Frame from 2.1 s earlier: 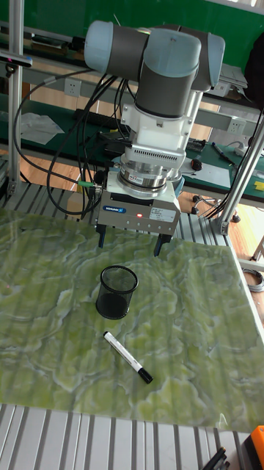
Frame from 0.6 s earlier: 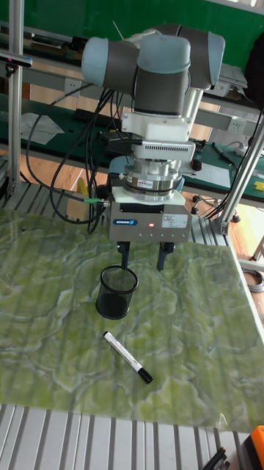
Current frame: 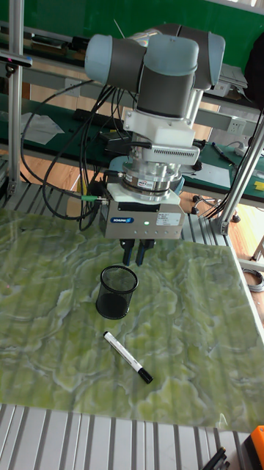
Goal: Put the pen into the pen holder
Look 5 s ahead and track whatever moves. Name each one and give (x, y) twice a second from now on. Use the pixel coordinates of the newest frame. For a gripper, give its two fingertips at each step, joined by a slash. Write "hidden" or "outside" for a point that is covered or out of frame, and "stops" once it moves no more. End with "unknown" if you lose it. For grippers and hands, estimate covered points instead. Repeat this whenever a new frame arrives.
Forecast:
two-finger robot gripper: (127, 265)/(139, 265) (130, 258)/(134, 258) (128, 254)/(133, 254) (127, 250)/(132, 250) (129, 255)/(134, 255) (131, 259)/(136, 259) (135, 261)/(140, 261) (139, 262)/(144, 262) (136, 263)/(142, 264) (141, 271)/(146, 271) (151, 295)/(156, 295)

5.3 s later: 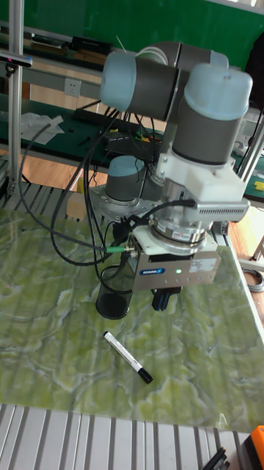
two-finger robot gripper: (157, 310)/(162, 310) (154, 315)/(159, 315) (152, 321)/(157, 321) (150, 327)/(156, 327) (149, 331)/(155, 331) (153, 330)/(158, 330) (156, 332)/(161, 332) (147, 341)/(152, 340) (134, 349)/(140, 347) (127, 353)/(140, 347) (126, 359)/(140, 352)

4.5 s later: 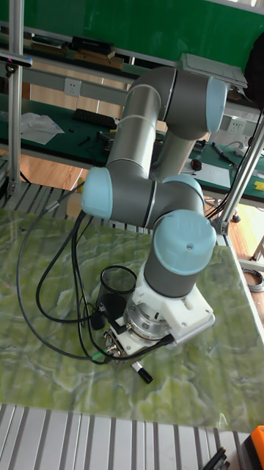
two-finger robot gripper: (127, 353)/(140, 347) (126, 359)/(140, 352) (126, 364)/(140, 356) (127, 365)/(138, 359) (129, 364)/(136, 359) (130, 361)/(136, 356) (131, 360)/(137, 355) stops

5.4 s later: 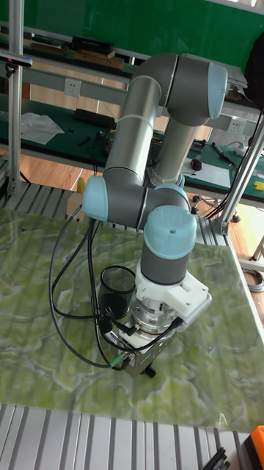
two-finger robot gripper: (133, 361)/(139, 356) (132, 361)/(138, 356) (131, 361)/(136, 356) (130, 361)/(135, 355) (130, 359)/(136, 353) (131, 357)/(136, 352) (130, 355)/(136, 350) (129, 354)/(134, 348) stops

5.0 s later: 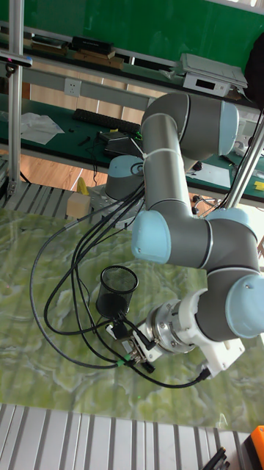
white marker pen with black cap: (130, 349) (130, 349) (130, 349) (130, 349) (129, 349) (128, 349) (128, 349) (128, 349) (134, 345) (141, 340) (149, 335)
two-finger robot gripper: (128, 352)/(133, 347) (129, 353)/(134, 347) (130, 353)/(135, 347) (129, 353)/(135, 348) (129, 354)/(134, 348) (128, 354)/(133, 348) (128, 354)/(133, 349) (128, 354)/(133, 349) (133, 350)/(139, 345) (140, 345)/(146, 340) (149, 341)/(156, 336)

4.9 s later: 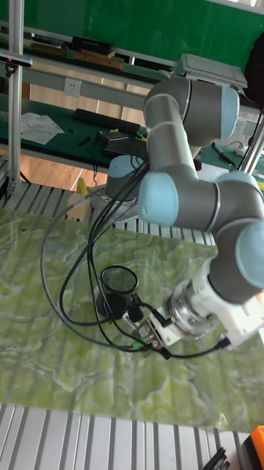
white marker pen with black cap: (146, 335) (162, 333) (178, 331) (181, 319) (175, 304) (166, 296) (160, 287) (156, 276) (152, 265) (147, 261) (143, 262)
two-finger robot gripper: (146, 341)/(152, 336) (162, 339)/(170, 335) (178, 337)/(187, 333) (181, 325)/(190, 322) (174, 309)/(183, 307) (165, 302)/(174, 299) (159, 292)/(168, 290) (154, 281)/(163, 279) (150, 269)/(159, 268) (145, 265)/(155, 262) (141, 264)/(150, 261)

